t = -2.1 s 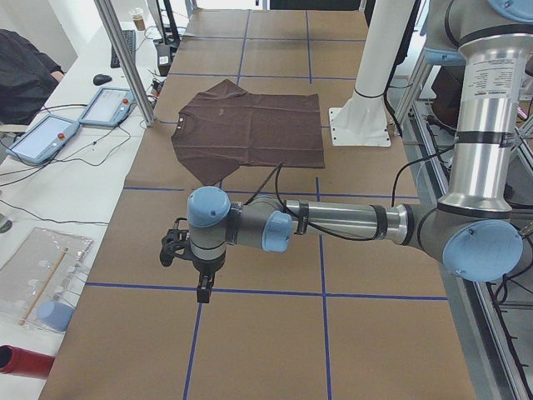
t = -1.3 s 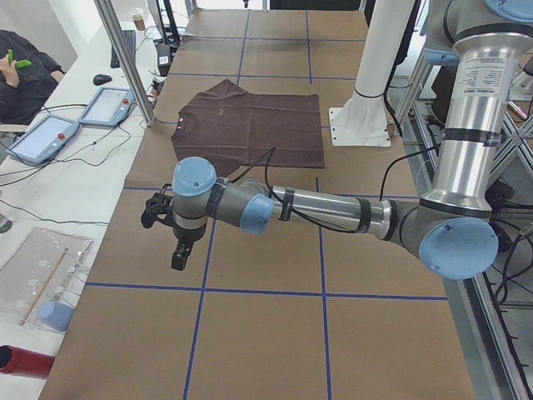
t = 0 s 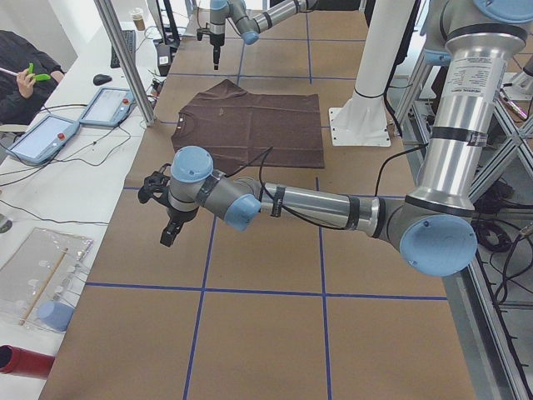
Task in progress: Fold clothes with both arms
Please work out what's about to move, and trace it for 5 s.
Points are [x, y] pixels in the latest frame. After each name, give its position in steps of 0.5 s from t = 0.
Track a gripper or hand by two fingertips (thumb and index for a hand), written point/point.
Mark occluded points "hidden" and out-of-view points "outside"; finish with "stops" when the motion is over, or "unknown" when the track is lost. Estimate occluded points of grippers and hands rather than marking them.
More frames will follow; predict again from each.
robot's left gripper: [170, 242]/[185, 217] [169, 240]/[185, 216] [172, 238]/[187, 214] [173, 234]/[188, 210] [172, 233]/[187, 208] [172, 234]/[187, 209] [172, 234]/[187, 209] [168, 221]/[182, 197] [184, 187]/[188, 166] [203, 181]/[202, 162] [204, 188]/[202, 171]
robot's right gripper: [217, 70]/[218, 62] [224, 81]/[225, 73] [227, 84]/[228, 77] [227, 83]/[227, 80] [224, 81]/[224, 81] [215, 85]/[215, 85] [216, 100]/[216, 100] [217, 105]/[217, 99] [222, 88]/[224, 79] [224, 77]/[227, 68] [224, 76]/[226, 68]

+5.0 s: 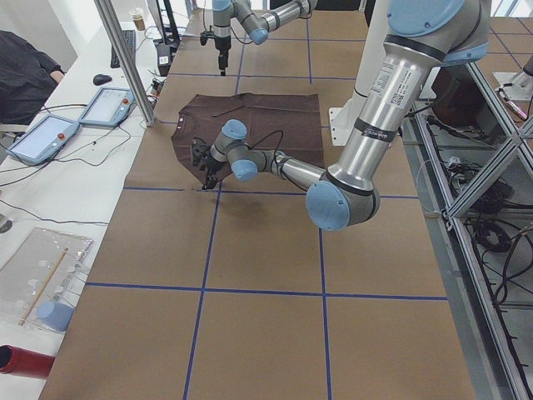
green-handled grabber stick: hidden [2, 78] [2, 79] [2, 80] [1, 82] [6, 70] [12, 54] [21, 48] [37, 65] [52, 80] [51, 81]
hand on the left: outside outside outside outside outside outside outside [25, 74]/[26, 82] [34, 80]/[35, 87] [42, 85]/[43, 92] [42, 85]/[43, 92]
hand on the right: outside outside outside outside outside outside outside [2, 44]/[0, 47] [2, 42]/[0, 41] [2, 40]/[0, 35] [2, 40]/[0, 35]
robot's left gripper: [204, 189]/[202, 171] [206, 192]/[204, 175] [208, 192]/[206, 176] [207, 189]/[206, 179] [206, 179]/[206, 179] [204, 150]/[204, 150] [201, 129]/[201, 129] [207, 132]/[205, 124] [222, 138]/[221, 123] [239, 140]/[240, 124] [242, 142]/[244, 125]
robot's right gripper: [224, 76]/[226, 68] [224, 76]/[226, 68] [224, 76]/[226, 68] [224, 76]/[226, 68] [224, 76]/[226, 68] [224, 76]/[227, 68] [225, 76]/[227, 68] [225, 77]/[228, 68] [239, 81]/[242, 73] [286, 92]/[289, 84] [313, 98]/[316, 90]

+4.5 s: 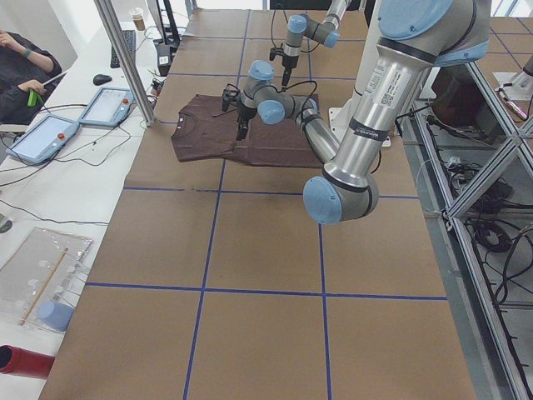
green-handled grabber stick: [52, 80] [51, 81] [51, 81] [50, 82] [52, 79] [54, 75] [45, 65] [22, 45] [11, 33] [16, 28] [21, 23]
hand on the left: [42, 85]/[43, 92] [42, 85]/[43, 92] [42, 85]/[43, 92] [42, 85]/[43, 92] [41, 84]/[42, 90] [40, 82]/[40, 88] [33, 78]/[33, 84] [20, 70]/[19, 75] [10, 66]/[10, 71] [6, 66]/[7, 72] [2, 67]/[4, 73]
hand on the right: [2, 40]/[0, 35] [2, 40]/[0, 35] [2, 40]/[0, 35] [2, 40]/[0, 35] [3, 44]/[0, 41] [4, 48]/[0, 48] [6, 51]/[0, 52] [7, 52]/[1, 51] [8, 50]/[1, 47] [8, 44]/[1, 39] [8, 38]/[2, 31]
robot's left gripper: [238, 140]/[239, 123] [242, 142]/[244, 125] [243, 140]/[244, 123] [243, 140]/[244, 123] [243, 140]/[244, 123] [243, 141]/[244, 124] [244, 142]/[244, 126] [276, 150]/[270, 133] [315, 163]/[305, 149] [326, 170]/[315, 157] [326, 173]/[316, 161]
robot's right gripper: [282, 91]/[285, 83] [313, 98]/[315, 89] [315, 99]/[318, 90] [314, 99]/[316, 91] [312, 99]/[315, 91] [312, 96]/[313, 95] [312, 95]/[312, 95] [310, 92]/[310, 92] stops

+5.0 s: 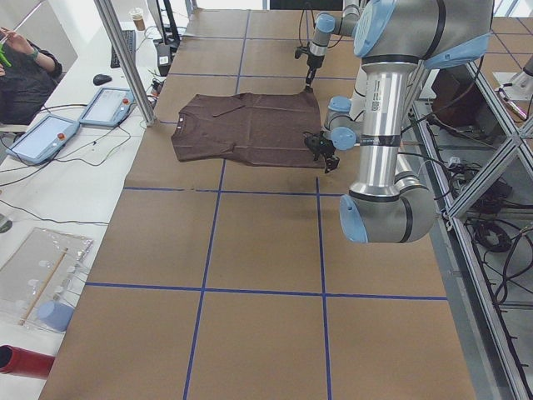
dark brown T-shirt: [249, 129] [252, 128] [255, 127] [258, 126] [262, 123] [248, 126] [244, 126] [239, 126] [236, 126] stops
hand on the left: [2, 67]/[4, 73] [4, 66]/[7, 73] [7, 65]/[11, 73] [10, 64]/[14, 73] [20, 65]/[26, 74] [22, 67]/[27, 76] [14, 65]/[19, 74] [11, 65]/[16, 74] stops
robot's left gripper: [326, 173]/[316, 161] [322, 169]/[318, 164] [321, 160]/[321, 159] [326, 144]/[326, 143] [327, 130]/[327, 130] [294, 125]/[294, 125] [261, 136]/[261, 136] [232, 142]/[232, 141] [217, 150]/[217, 150] [210, 150]/[210, 150] [210, 144]/[209, 142]
robot's right gripper: [307, 90]/[307, 90] [306, 89]/[306, 88] [306, 87]/[306, 87] [316, 76]/[316, 76] [320, 67]/[320, 67] [291, 64]/[291, 64] [262, 67]/[262, 66] [237, 73]/[237, 73] [219, 75]/[220, 75] [214, 77]/[214, 77] [213, 77]/[213, 77]

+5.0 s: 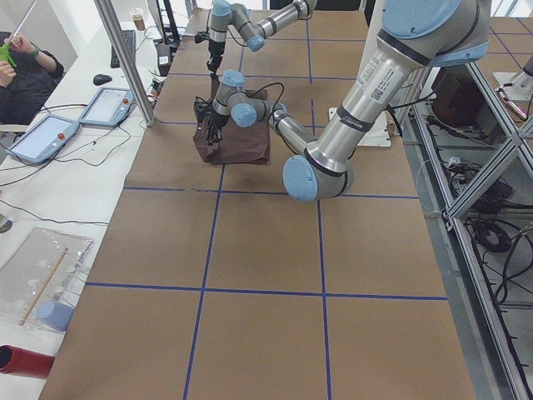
dark brown T-shirt: [232, 126] [232, 127] [232, 127] [233, 127] [242, 121] [256, 114] [269, 107] [275, 107] stops
hand on the left: [10, 65]/[15, 72] [7, 65]/[12, 72] [4, 64]/[9, 72] [6, 64]/[10, 71] [9, 64]/[14, 72] [13, 66]/[19, 75] [16, 68]/[22, 77] [14, 68]/[20, 77] [17, 68]/[22, 77] [21, 69]/[27, 78] [26, 70]/[31, 79]
robot's left gripper: [210, 144]/[209, 142] [212, 146]/[208, 132] [213, 139]/[209, 123] [214, 136]/[210, 121] [214, 136]/[210, 120] [214, 134]/[210, 118] [218, 128]/[214, 111] [251, 129]/[245, 114] [291, 136]/[281, 125] [295, 138]/[285, 128] [291, 137]/[285, 131]
robot's right gripper: [213, 78]/[213, 77] [216, 80]/[221, 76] [247, 89]/[252, 82] [261, 96]/[264, 89] [264, 95]/[265, 93] [276, 86]/[276, 86] [313, 76]/[313, 76] [315, 75]/[315, 72] [290, 68]/[292, 63] [283, 66]/[285, 62] [282, 66]/[284, 62]

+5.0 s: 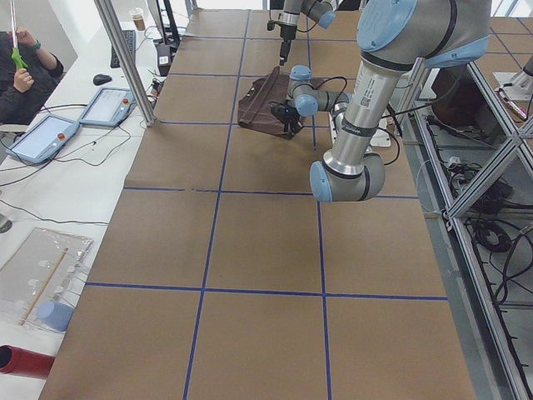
dark brown T-shirt: [275, 104] [270, 111] [266, 117] [255, 122] [244, 123] stops
hand on the left: [26, 70]/[32, 79] [19, 69]/[25, 79] [13, 68]/[18, 78] [15, 69]/[20, 79] [21, 70]/[26, 80] [18, 70]/[24, 80] [15, 69]/[21, 79] [16, 69]/[22, 79] [24, 69]/[30, 78] stops
robot's left gripper: [291, 137]/[285, 131] [283, 135]/[283, 135] [257, 138]/[257, 138] [209, 143]/[209, 142] [193, 133]/[193, 133] [186, 133]/[184, 121] [191, 122]/[190, 106] [207, 112]/[207, 95] [211, 115]/[211, 98] stops
robot's right gripper: [282, 66]/[284, 62] [281, 65]/[284, 62] [281, 65]/[284, 61] [281, 66]/[284, 62] [280, 67]/[283, 63] [276, 73]/[279, 69] [274, 91]/[275, 83] [279, 107]/[277, 96] [286, 109]/[283, 97] stops

